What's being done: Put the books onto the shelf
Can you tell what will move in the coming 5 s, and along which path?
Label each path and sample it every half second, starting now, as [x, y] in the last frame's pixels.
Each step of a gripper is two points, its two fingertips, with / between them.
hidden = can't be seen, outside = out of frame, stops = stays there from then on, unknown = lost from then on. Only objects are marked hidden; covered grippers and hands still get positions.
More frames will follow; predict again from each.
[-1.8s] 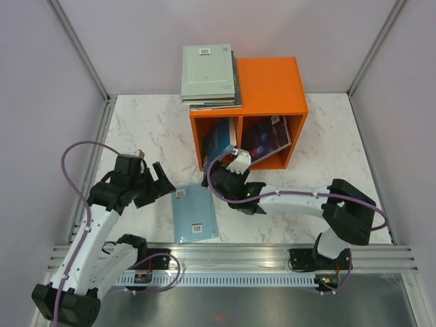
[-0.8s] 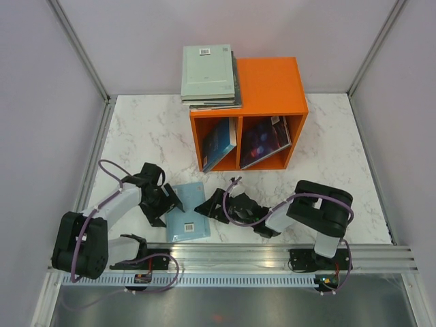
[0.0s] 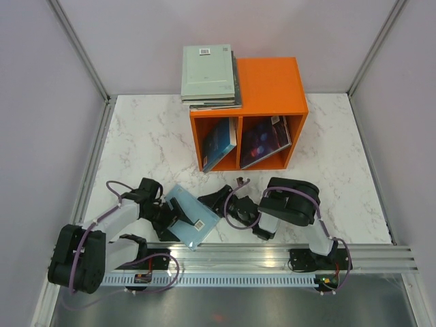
light blue book: [189, 217] [189, 222] [192, 224] [199, 208] [201, 190] [191, 188] [189, 189] [189, 189] [184, 192] [178, 196] [173, 200]
robot's left gripper: [181, 239]/[193, 225] [177, 243]/[191, 230] [177, 242]/[192, 230] [185, 222]/[197, 212] [186, 211]/[197, 202] [186, 211]/[197, 202] [181, 209]/[193, 200] [153, 185]/[169, 175] [150, 193]/[165, 182] [138, 196]/[153, 184] [141, 201]/[155, 190]
robot's right gripper: [197, 200]/[202, 205] [193, 212]/[203, 213] [192, 247]/[200, 247] [201, 247]/[208, 247] [204, 223]/[214, 220] [197, 196]/[210, 192] [212, 190]/[225, 187] [220, 183]/[226, 184] [223, 178]/[224, 179] [204, 193]/[204, 194] [194, 216]/[202, 218]

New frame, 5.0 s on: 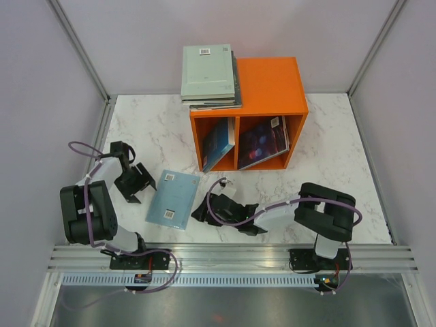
light blue book: [173, 200] [173, 200] [179, 198] [196, 203] [215, 179] [220, 155] [218, 145] stops
robot's left gripper: [141, 202]/[155, 190] [147, 201]/[157, 192] [164, 192]/[165, 191] [169, 194]/[172, 192] [159, 182]/[167, 176] [156, 187]/[164, 181] [160, 188]/[168, 184] [161, 188]/[169, 184] [160, 187]/[168, 184] [158, 187]/[167, 183] [155, 187]/[166, 181]
robot's right gripper: [193, 214]/[204, 216] [181, 193]/[194, 200] [179, 200]/[181, 202] [189, 206]/[191, 206] [216, 183]/[218, 184] [224, 153]/[226, 154] [217, 141]/[220, 142] [211, 121]/[227, 129] [207, 136]/[221, 142] [217, 146]/[236, 152] [233, 156]/[251, 158]

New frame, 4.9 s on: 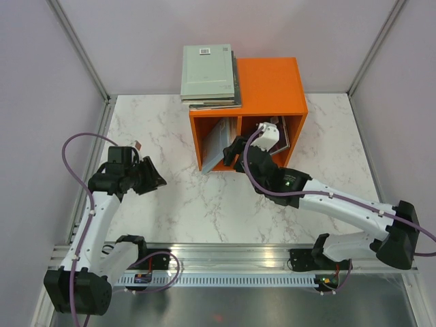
robot's left gripper: [157, 186]/[165, 182] [154, 178]/[173, 169] [143, 167]/[165, 166] [141, 179]/[162, 177] [145, 157]/[165, 157] stops
robot's right gripper: [226, 149]/[244, 153] [240, 176]/[261, 174] [259, 177]/[281, 174] [275, 182]/[297, 178] [269, 184]/[291, 179] [261, 187]/[282, 182] [220, 214]/[237, 194] [253, 185]/[278, 177] [290, 147]/[313, 150] [289, 149]/[310, 149] [287, 154]/[309, 153]

